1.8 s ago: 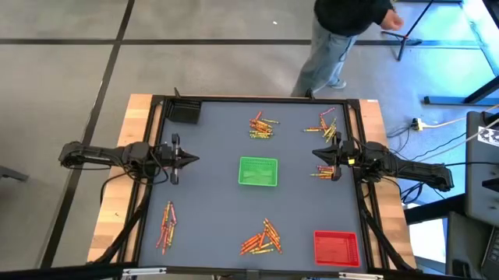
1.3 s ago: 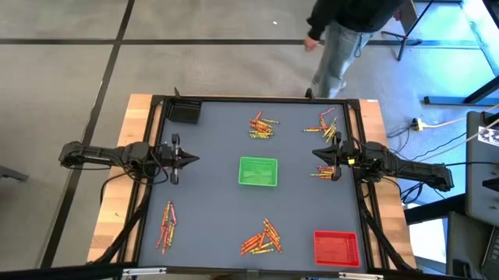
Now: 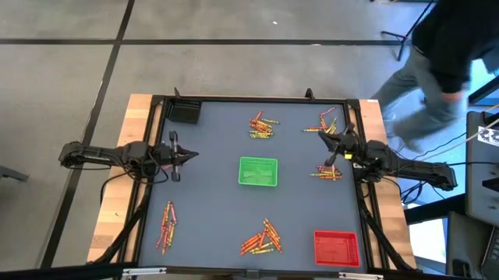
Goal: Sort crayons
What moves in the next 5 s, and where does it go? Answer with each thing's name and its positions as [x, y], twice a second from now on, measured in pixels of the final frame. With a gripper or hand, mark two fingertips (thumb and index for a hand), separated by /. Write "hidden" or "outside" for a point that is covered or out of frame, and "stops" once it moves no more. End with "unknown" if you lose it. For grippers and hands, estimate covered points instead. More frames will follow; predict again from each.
robot's left gripper: [199, 153]/[199, 153] [193, 140]/[193, 140] [189, 134]/[189, 134] [195, 133]/[195, 133] [207, 127]/[207, 127] [212, 124]/[212, 124] [213, 127]/[213, 127] [214, 130]/[214, 130] [213, 129]/[213, 129] [213, 129]/[213, 129] [212, 124]/[213, 126]
robot's right gripper: [319, 132]/[319, 132] [310, 122]/[310, 121] [304, 129]/[306, 125] [305, 130]/[307, 125] [304, 133]/[305, 129] [305, 130]/[305, 130] [302, 128]/[302, 128] [305, 132]/[306, 130] [305, 142]/[306, 137] [305, 141]/[305, 140] [297, 134]/[297, 134]

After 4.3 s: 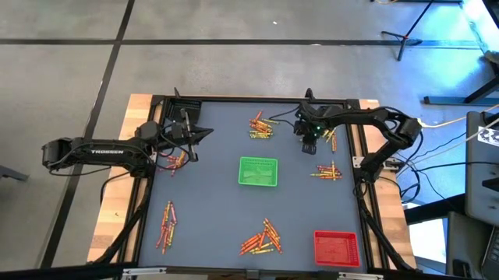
yellow-orange crayon: hidden hidden [278, 122] [261, 122] [252, 133] [250, 137] [249, 136] [238, 124] hidden hidden hidden
robot's left gripper: [213, 129]/[213, 129] [213, 128]/[213, 128] [210, 118]/[213, 126] [230, 120]/[232, 128] [253, 131]/[253, 139] [255, 135]/[255, 142] [255, 135]/[255, 135] [224, 110]/[225, 111] [194, 101]/[194, 102] [189, 106]/[190, 107] [192, 105]/[195, 109]
robot's right gripper: [305, 143]/[305, 139] [303, 139]/[303, 139] [283, 125]/[283, 125] [259, 122]/[259, 121] [252, 136]/[252, 135] [250, 137]/[250, 137] [250, 140]/[250, 136] [275, 131]/[278, 121] [284, 135]/[288, 126] [286, 136]/[289, 127] [290, 135]/[293, 126]

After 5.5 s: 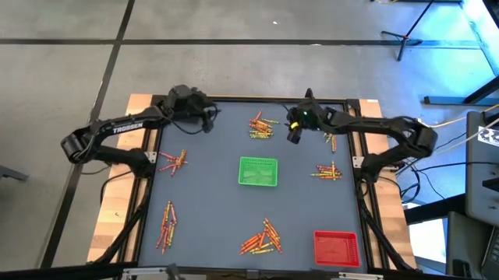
yellow crayon: hidden [324, 124] [324, 124] [324, 124] [324, 124] hidden hidden hidden hidden hidden [266, 116]
robot's left gripper: [221, 106]/[223, 111] [238, 115]/[239, 121] [236, 112]/[238, 118] [236, 113]/[238, 119] [236, 113]/[238, 119] [236, 113]/[238, 119] [236, 113]/[238, 119] [236, 113]/[238, 119] [236, 113]/[238, 119] [239, 114]/[240, 120] [247, 118]/[248, 124]
robot's right gripper: [284, 124]/[288, 116] [277, 122]/[280, 115] [288, 123]/[291, 115] [276, 124]/[279, 116] [295, 127]/[298, 120] [325, 140]/[326, 132] [325, 140]/[324, 132] [325, 137]/[324, 135] [325, 133]/[325, 132] [295, 119]/[295, 119] [265, 113]/[265, 113]

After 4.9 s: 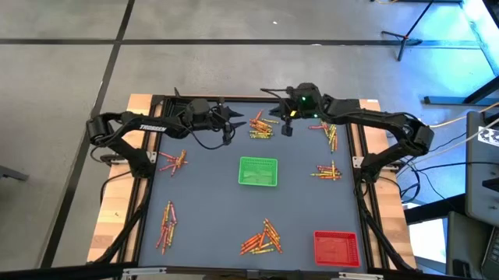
yellow crayon: [270, 114] [253, 124] [251, 125] [250, 126] hidden hidden hidden hidden [189, 117] hidden hidden
robot's left gripper: [246, 117]/[247, 123] [254, 120]/[254, 126] [256, 123]/[256, 130] [257, 127]/[257, 128] [249, 120]/[249, 120] [203, 104]/[203, 104] [187, 104]/[187, 104] [184, 104]/[187, 107] [216, 99]/[219, 104] [245, 121]/[245, 127] [245, 119]/[246, 125]
robot's right gripper: [268, 113]/[268, 113] [253, 124]/[253, 124] [252, 123]/[252, 123] [250, 126]/[250, 126] [261, 130]/[262, 121] [297, 123]/[301, 115] [302, 125]/[307, 116] [303, 125]/[307, 116] [305, 123]/[310, 115] [314, 127]/[317, 119] [315, 130]/[317, 123]

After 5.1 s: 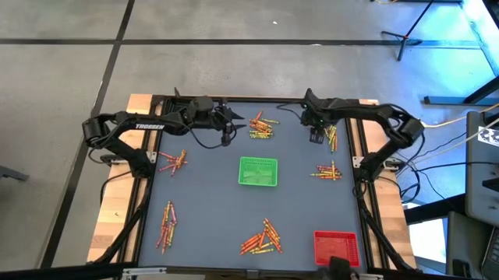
hand on the right: outside outside outside outside outside outside outside outside [356, 273]/[366, 264] [351, 265]/[361, 253] [345, 257]/[355, 246]
robot's right gripper: [315, 130]/[317, 123] [315, 127]/[315, 126] [303, 122]/[303, 121] [272, 144]/[272, 144] [260, 166]/[260, 165] [260, 170]/[260, 165] [284, 151]/[286, 141] [311, 113]/[315, 105] [321, 108]/[324, 100] [327, 114]/[328, 106] [324, 111]/[324, 104]

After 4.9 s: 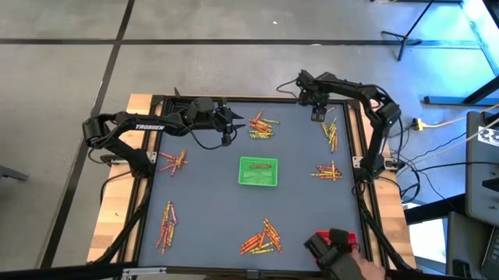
robot's right gripper: [322, 111]/[323, 104] [326, 114]/[326, 109] [327, 113]/[327, 107] [320, 124]/[324, 119] [320, 132]/[325, 128] [320, 128]/[324, 124] [319, 127]/[324, 124] [321, 129]/[326, 125] [317, 131]/[322, 128] [318, 129]/[323, 126] [322, 132]/[327, 128]

